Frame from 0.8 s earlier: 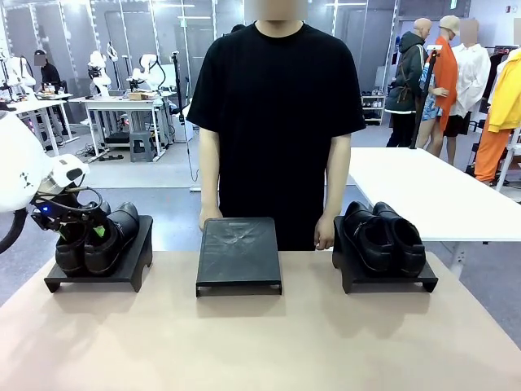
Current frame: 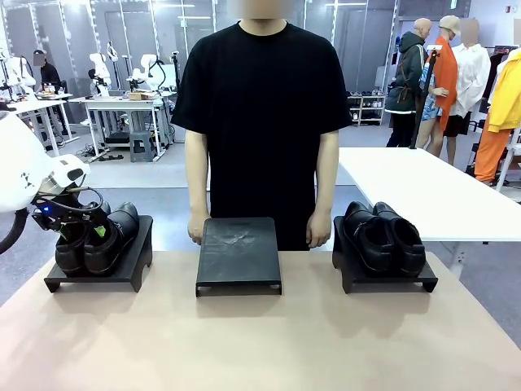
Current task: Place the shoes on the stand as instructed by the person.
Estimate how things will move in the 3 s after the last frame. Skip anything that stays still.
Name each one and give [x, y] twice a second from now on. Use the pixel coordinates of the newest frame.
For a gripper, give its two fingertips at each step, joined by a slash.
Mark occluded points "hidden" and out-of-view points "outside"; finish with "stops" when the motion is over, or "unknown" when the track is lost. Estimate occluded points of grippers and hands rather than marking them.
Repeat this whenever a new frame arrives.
robot's left gripper: [102, 233]/[70, 235] [99, 231]/[67, 233] [34, 215]/[8, 225] outside outside stops

